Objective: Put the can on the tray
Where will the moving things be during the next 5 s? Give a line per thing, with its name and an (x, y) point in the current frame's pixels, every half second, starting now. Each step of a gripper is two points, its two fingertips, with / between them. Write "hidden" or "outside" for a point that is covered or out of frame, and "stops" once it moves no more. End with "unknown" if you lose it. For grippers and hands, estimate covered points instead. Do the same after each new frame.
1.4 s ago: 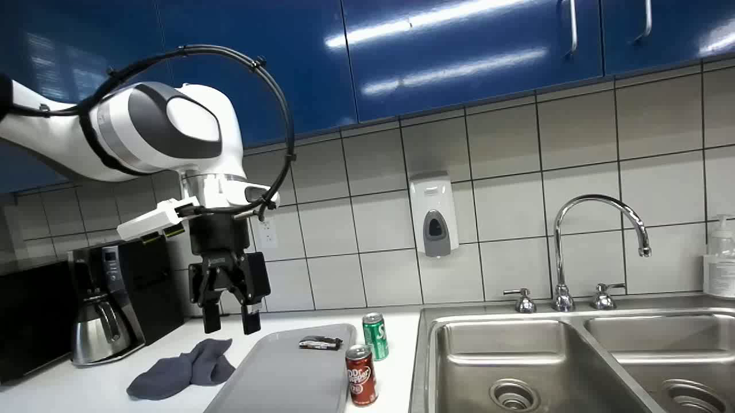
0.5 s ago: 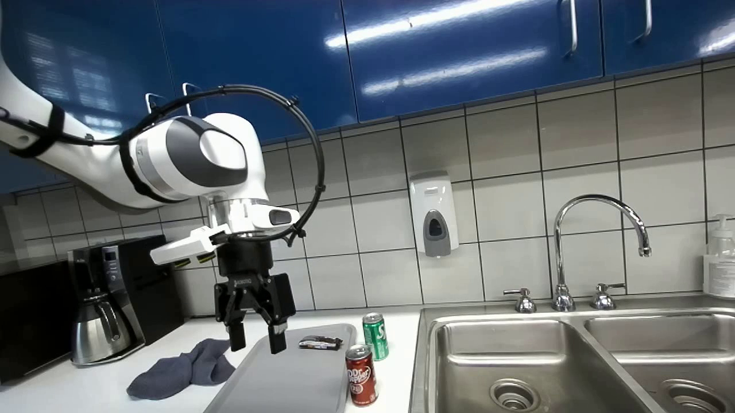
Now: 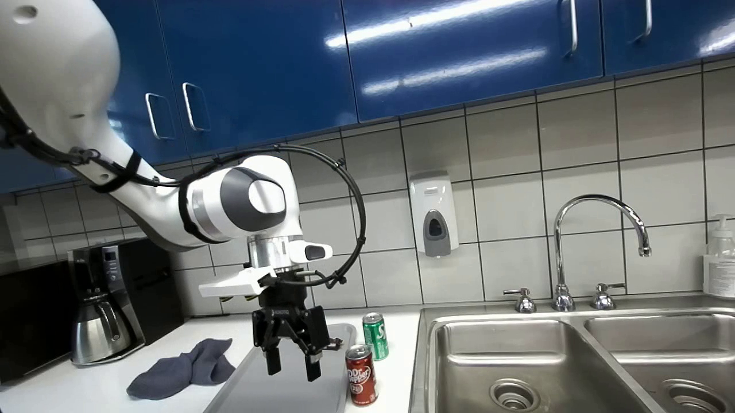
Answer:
red Dr Pepper can: (362, 375) (362, 375) (362, 375) (362, 375) (362, 375) (362, 375) (361, 375) (353, 356) (330, 348) (294, 371) (289, 387)
gripper: (315, 378)/(275, 374) (342, 374)/(305, 371) (363, 364)/(328, 362) (374, 362)/(339, 360) (376, 368)/(340, 366) (376, 372)/(340, 371) (371, 375)/(347, 374) (367, 360)/(342, 359) (344, 343)/(319, 343) (307, 368)/(280, 369) (301, 385)/(273, 387)

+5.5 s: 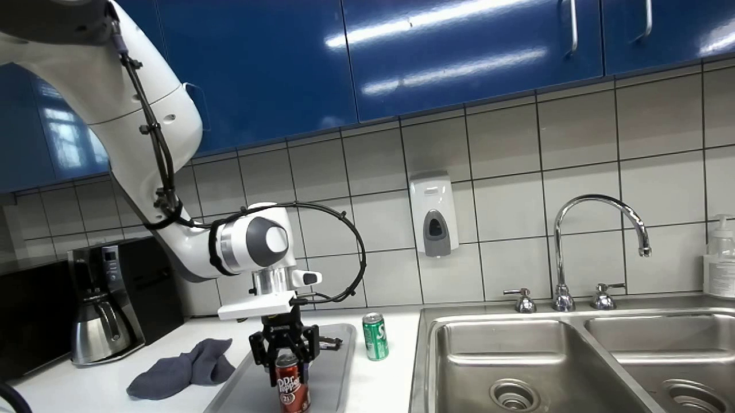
gripper: (305, 382)/(277, 386) (306, 384)/(279, 387) (307, 388)/(280, 391) (313, 376)/(274, 380) (318, 344)/(281, 348) (349, 330)/(314, 333) (367, 329)/(333, 331) (376, 325)/(343, 328) (392, 326)/(360, 329) (393, 333)/(362, 337) (392, 334)/(361, 338)

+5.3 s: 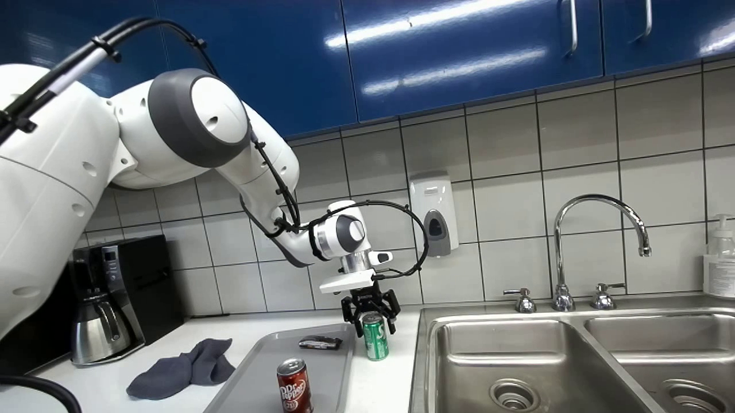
green soda can: (376, 336) (377, 336) (375, 331) (364, 321) (339, 326) (321, 338) (320, 347) (322, 354) stops
gripper: (393, 333)/(363, 337) (390, 337)/(368, 340) (388, 335)/(367, 338) (379, 319)/(358, 320) (350, 325)/(328, 327) (331, 338)/(308, 341) (332, 348)/(309, 352) (333, 353)/(310, 357) (334, 358)/(310, 362) (338, 348)/(305, 354) (338, 316)/(305, 323)

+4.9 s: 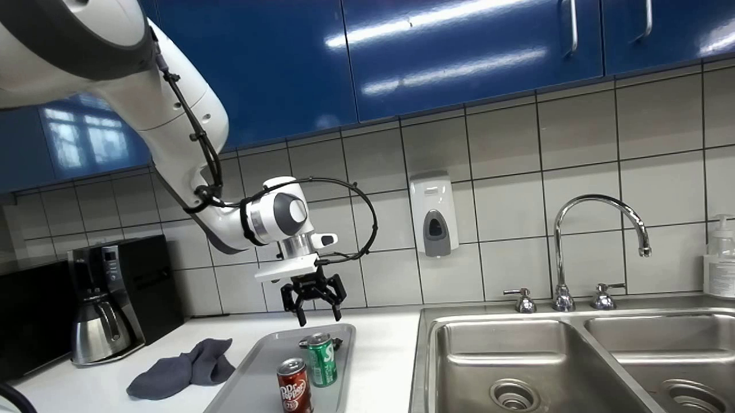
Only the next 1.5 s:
gripper: (338, 319)/(305, 326) (336, 309)/(301, 314) (332, 309)/(294, 313) (328, 305)/(288, 308)

